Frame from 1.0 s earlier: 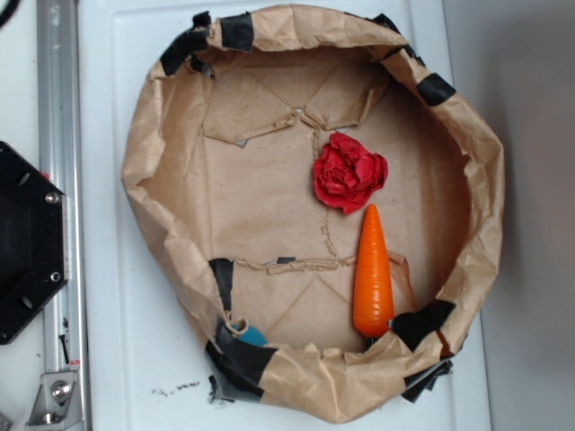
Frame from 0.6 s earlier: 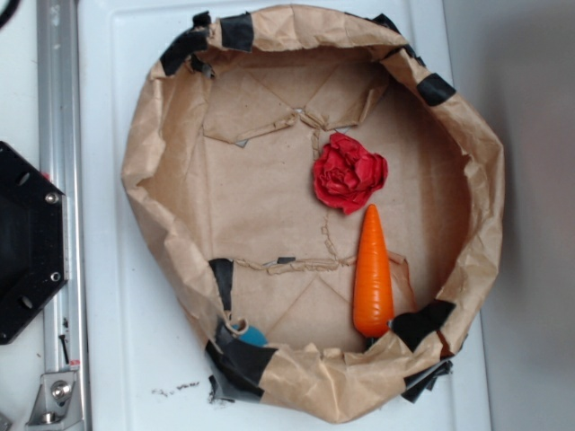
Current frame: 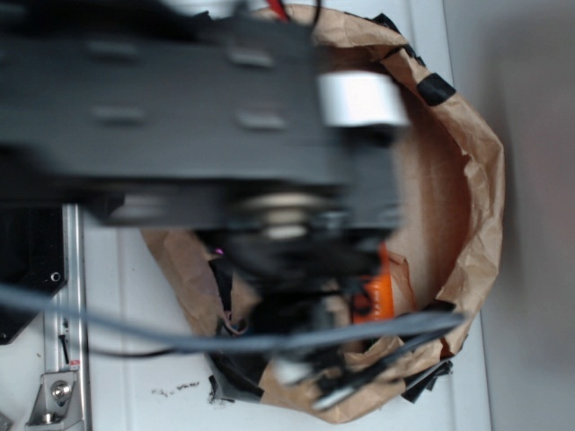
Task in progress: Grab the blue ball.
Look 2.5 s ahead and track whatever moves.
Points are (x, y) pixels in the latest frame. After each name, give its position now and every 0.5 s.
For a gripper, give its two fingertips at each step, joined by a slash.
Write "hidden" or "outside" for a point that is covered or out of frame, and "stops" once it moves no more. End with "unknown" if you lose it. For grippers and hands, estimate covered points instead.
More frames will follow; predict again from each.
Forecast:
blue ball: hidden (247, 344) hidden (253, 341) (258, 289) (268, 164)
orange toy carrot: (373, 289) (373, 289) (373, 289) (371, 264) stops
crumpled red paper: hidden hidden (349, 173) (354, 161) stops
black robot gripper: (223, 256)/(280, 346) (245, 271)/(299, 326) (244, 310)/(289, 348) (240, 330)/(277, 352) (246, 276)/(278, 301) (259, 146)/(295, 183)

